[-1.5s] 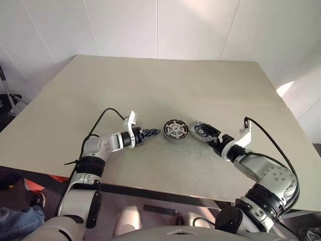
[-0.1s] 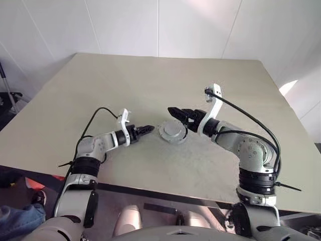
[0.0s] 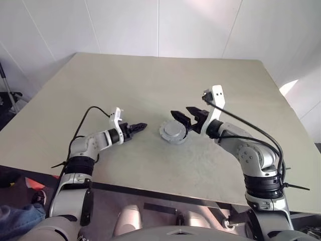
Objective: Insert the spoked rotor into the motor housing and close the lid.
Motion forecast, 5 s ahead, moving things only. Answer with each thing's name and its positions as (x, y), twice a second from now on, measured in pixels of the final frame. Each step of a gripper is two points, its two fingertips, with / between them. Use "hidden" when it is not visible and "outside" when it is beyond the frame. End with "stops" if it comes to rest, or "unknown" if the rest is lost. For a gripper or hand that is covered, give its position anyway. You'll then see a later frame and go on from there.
right gripper: (171, 111)/(186, 107) (170, 116)/(182, 111) (170, 121)/(179, 115) (170, 125)/(177, 118) (166, 131)/(177, 119) (165, 134)/(175, 122) (167, 132)/(177, 122) (169, 131)/(179, 120) (170, 130)/(180, 120) stops

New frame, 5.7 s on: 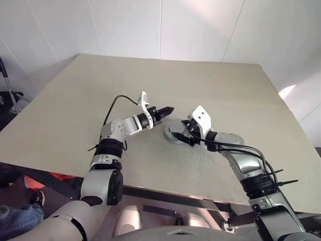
left gripper: (175, 107)/(174, 109) (178, 124)/(177, 126) (155, 96)/(153, 99) (151, 100)/(150, 103) (152, 105)/(151, 107) (152, 109)/(151, 111) (153, 109)/(152, 111) (153, 110)/(152, 112) (153, 111)/(152, 113) (154, 112)/(153, 114) (160, 115)/(159, 117)

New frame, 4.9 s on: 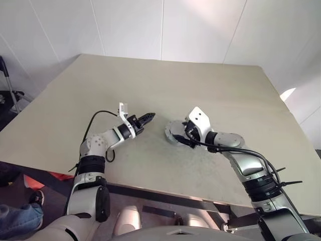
gray round lid: (178, 131) (178, 131) (179, 132) (180, 133) (180, 133) (176, 132) (173, 131) (171, 128) (173, 120) (175, 114) (177, 108)
gray motor housing: (179, 134) (179, 135) (179, 135) (180, 136) (180, 136) (176, 135) (173, 134) (170, 131) (172, 124) (174, 117) (177, 110)
left gripper: (155, 113)/(154, 115) (176, 124)/(175, 126) (177, 124)/(176, 126) (178, 124)/(177, 126) (179, 124)/(178, 126) (176, 122)/(175, 124) (173, 120)/(172, 122) (170, 118)/(169, 121) (165, 113)/(164, 116) (162, 112)/(161, 114) (159, 110)/(158, 112)
right gripper: (172, 135)/(182, 123) (172, 135)/(182, 124) (176, 131)/(187, 121) (180, 125)/(193, 116) (197, 133)/(199, 135) (183, 130)/(186, 135) (170, 128)/(173, 136) (165, 126)/(167, 135) (170, 115)/(170, 125) (174, 107)/(173, 117) (178, 99)/(176, 110)

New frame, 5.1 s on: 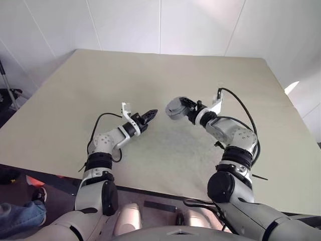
gray round lid: (178, 106) (174, 105) (172, 105) (173, 114) (178, 117) (179, 117) (178, 117) (178, 117) (178, 116) (178, 116) (179, 113)
gray motor housing: (178, 109) (174, 108) (173, 108) (174, 117) (179, 119) (178, 119) (178, 120) (178, 120) (178, 119) (178, 119) (179, 117)
left gripper: (158, 109)/(157, 111) (158, 110)/(157, 112) (157, 111)/(156, 113) (145, 109)/(144, 112) (146, 110)/(145, 112) (147, 110)/(146, 112) (147, 110)/(146, 112) (148, 110)/(147, 113) (148, 111)/(147, 113) (149, 113)/(148, 115) (150, 113)/(149, 115)
right gripper: (179, 98)/(177, 108) (176, 97)/(174, 107) (174, 96)/(172, 107) (174, 106)/(174, 116) (177, 105)/(178, 118) (175, 109)/(183, 109) (168, 115)/(181, 106) (168, 114)/(181, 106) (169, 112)/(182, 105) (168, 112)/(180, 104) (169, 108)/(181, 101)

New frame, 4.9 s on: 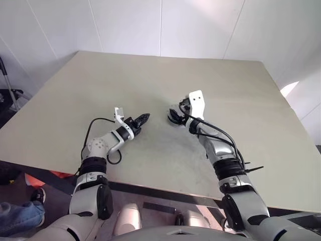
left gripper: (150, 113)/(149, 115) (150, 113)/(149, 115) (150, 113)/(149, 115) (150, 113)/(149, 115) (149, 113)/(148, 115) (157, 111)/(155, 113) (173, 111)/(172, 113) (175, 111)/(173, 113) (180, 113)/(178, 115) (183, 114)/(181, 116) (182, 114)/(181, 116)
right gripper: (170, 108)/(182, 101) (169, 108)/(181, 102) (170, 110)/(181, 104) (170, 111)/(182, 104) (171, 112)/(182, 105) (171, 112)/(182, 105) (172, 113)/(183, 106) (174, 113)/(186, 106) (174, 107)/(189, 99) (183, 100)/(197, 97) (184, 106)/(194, 110)

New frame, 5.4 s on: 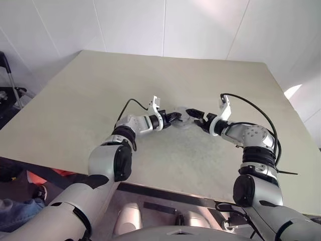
gray round lid: (183, 116) (180, 115) (177, 113) (175, 110) (172, 98) (166, 89) (160, 91) (159, 91) (158, 93) (158, 94) (149, 97)
gray motor housing: (183, 118) (179, 117) (177, 115) (174, 112) (172, 101) (166, 92) (160, 93) (159, 94) (158, 95) (158, 97) (149, 99)
left gripper: (182, 114)/(181, 116) (178, 113)/(177, 115) (175, 111)/(173, 113) (170, 108)/(169, 111) (158, 98)/(156, 104) (156, 91)/(155, 103) (163, 81)/(160, 97) (162, 81)/(160, 94) (161, 84)/(159, 95) (160, 86)/(158, 97) (151, 90)/(150, 100)
right gripper: (185, 110)/(192, 120) (180, 110)/(185, 119) (176, 111)/(179, 118) (173, 108)/(174, 115) (171, 95)/(171, 104) (165, 86)/(166, 96) (159, 88)/(160, 98) (157, 89)/(159, 98) (158, 88)/(160, 98) (159, 86)/(161, 98) (161, 83)/(164, 96)

